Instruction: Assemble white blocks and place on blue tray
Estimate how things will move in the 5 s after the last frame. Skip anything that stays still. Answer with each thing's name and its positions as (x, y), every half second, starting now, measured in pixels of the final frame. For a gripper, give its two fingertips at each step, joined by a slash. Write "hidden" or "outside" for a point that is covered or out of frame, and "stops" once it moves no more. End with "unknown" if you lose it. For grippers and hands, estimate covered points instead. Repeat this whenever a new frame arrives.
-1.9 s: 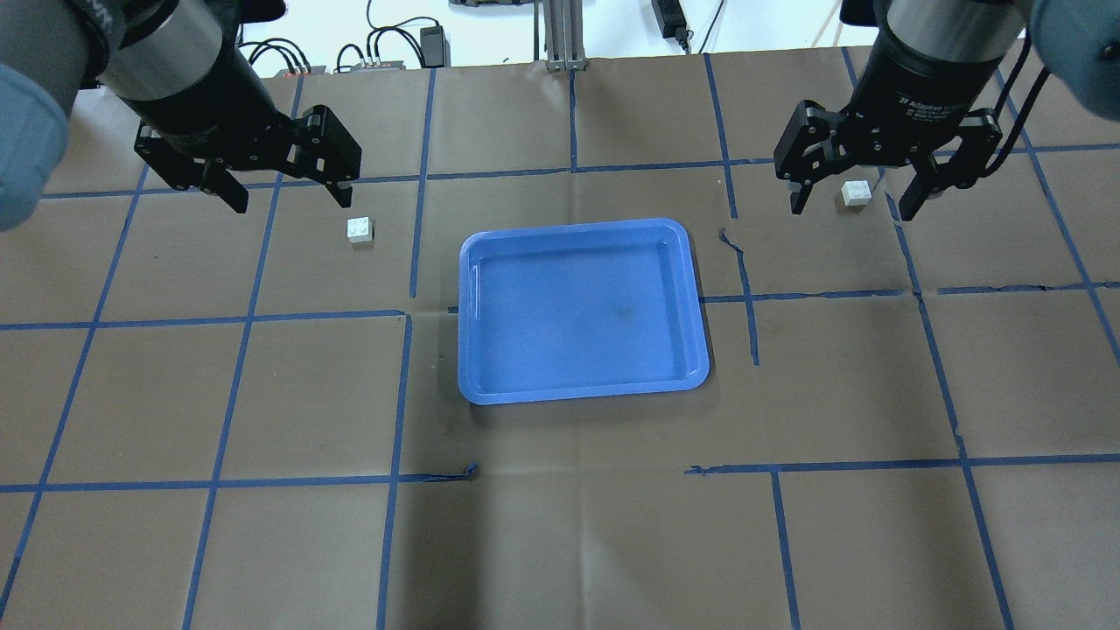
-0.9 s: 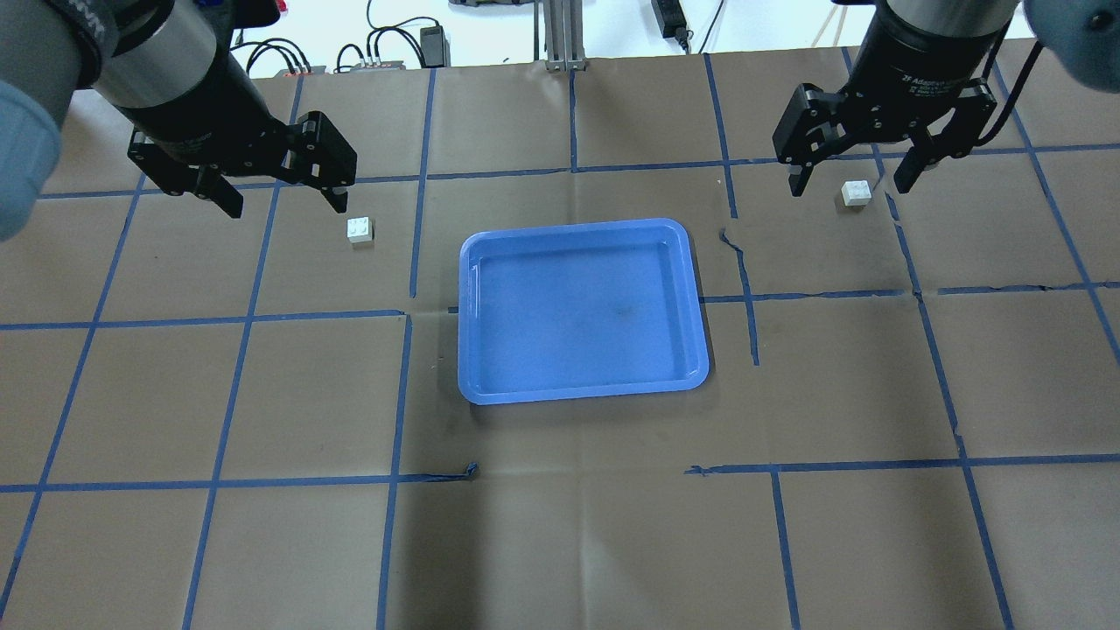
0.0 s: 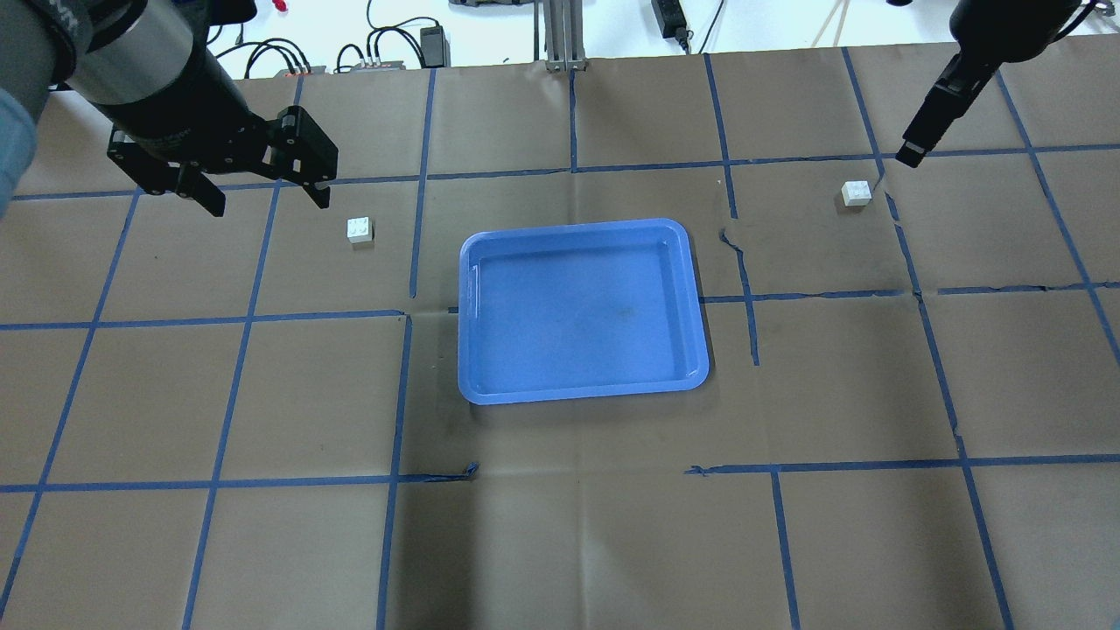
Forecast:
white block: (361, 231) (361, 231) (361, 231) (361, 231) (361, 231) (359, 229) (357, 227) (382, 238) (444, 265) (507, 293) (534, 303)
white block: (856, 194) (856, 194) (856, 194) (856, 194) (856, 194) (856, 194) (856, 194) (860, 185) (871, 163) (882, 141) (887, 143)
robot's left gripper: (229, 208)/(323, 200) (216, 207)/(301, 195) (252, 207)/(320, 194) (291, 228)/(350, 217) (313, 232)/(368, 222) (329, 231)/(380, 222) (347, 235)/(371, 232) (358, 225)/(379, 223) (458, 237)/(480, 242) (522, 295)/(537, 312) (542, 291)/(548, 312)
robot's right gripper: (905, 160)/(945, 110) (950, 108)/(950, 51) (953, 96)/(938, 44) (919, 133)/(906, 85) (879, 178)/(865, 132) (871, 203)/(856, 159) (865, 212)/(852, 173) (860, 204)/(852, 182) (866, 185)/(860, 167) (884, 151)/(880, 132) (895, 145)/(890, 124)

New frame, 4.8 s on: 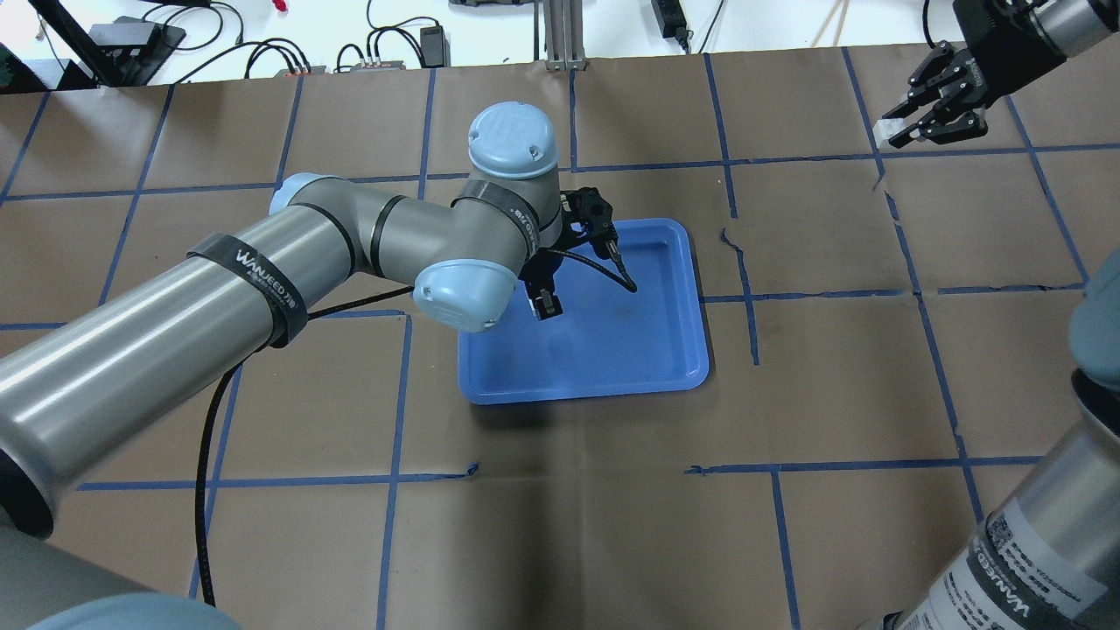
white block: (534, 303) hidden hidden (567, 322) stops
white block: (889, 131) (881, 168) (854, 200) (831, 211) (818, 208) (763, 210) (675, 233) (615, 273) (605, 301) (600, 311) (595, 315)
robot's left gripper: (537, 292)/(544, 312) (549, 297)/(554, 318) (564, 306)/(568, 327) (562, 306)/(568, 344) (520, 285)/(532, 336) (392, 257)/(420, 315) (315, 234)/(382, 277) (289, 234)/(380, 239) (287, 231)/(379, 229) (281, 230)/(372, 226) (275, 225)/(365, 220)
robot's right gripper: (893, 143)/(887, 124) (891, 170)/(884, 148) (853, 223)/(846, 199) (831, 224)/(825, 200) (825, 224)/(819, 200) (769, 216)/(765, 193) (668, 241)/(666, 219) (614, 285)/(613, 264) (604, 312)/(603, 292) (600, 326)/(600, 305) (590, 332)/(590, 311)

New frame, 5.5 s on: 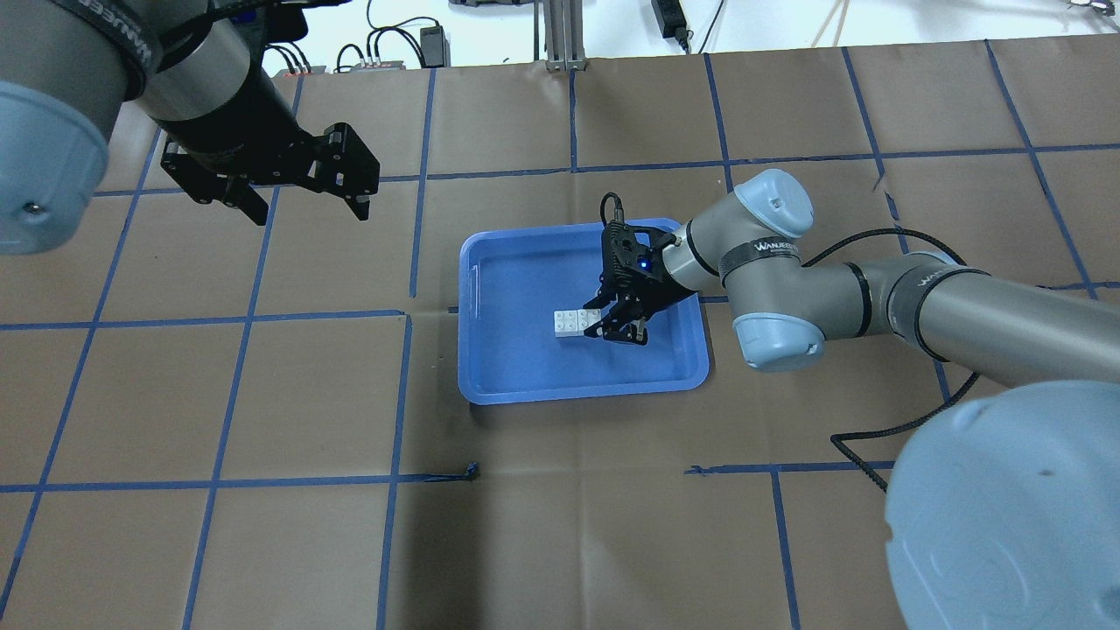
robot's left gripper: (271, 218)/(362, 212) (267, 215)/(359, 209) (260, 214)/(353, 207) (257, 214)/(350, 207) (249, 214)/(343, 207) (246, 215)/(340, 208) (242, 214)/(338, 207) (240, 216)/(334, 208) stops
robot's right gripper: (590, 333)/(589, 312) (589, 330)/(589, 309) (589, 330)/(589, 309) (589, 331)/(589, 310) (589, 331)/(590, 310) (589, 332)/(590, 309) (589, 332)/(590, 308) (589, 333)/(590, 308) (590, 329)/(593, 295) (605, 306)/(617, 253) (654, 269)/(692, 226)

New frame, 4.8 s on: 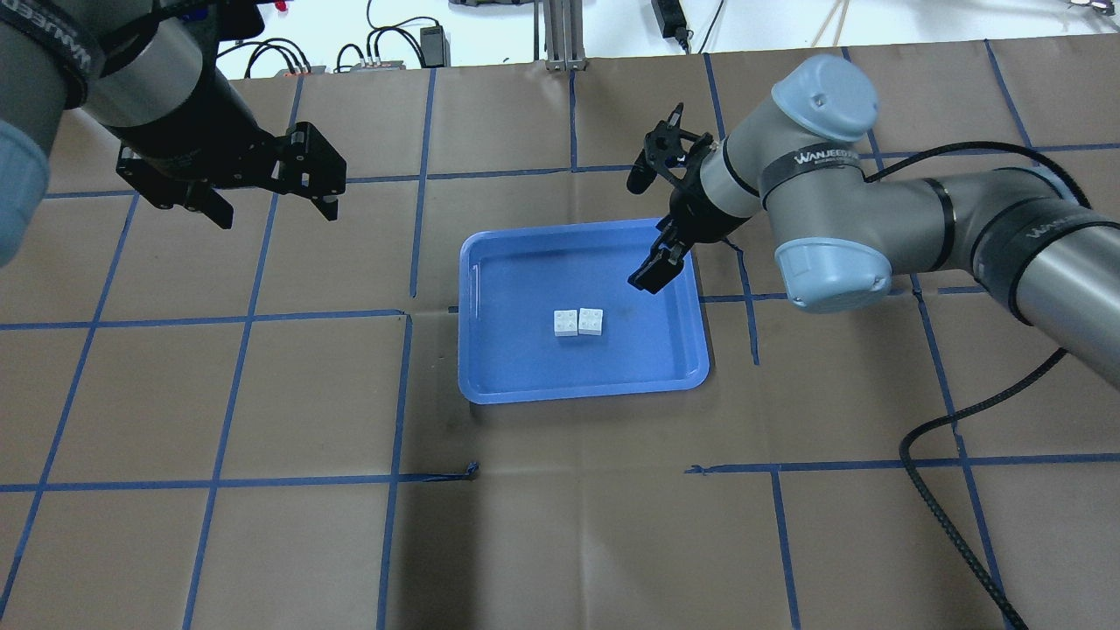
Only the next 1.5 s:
robot's right gripper: (637, 283)/(664, 234) (706, 234)/(769, 204) (777, 196)/(866, 189) (799, 187)/(897, 184)

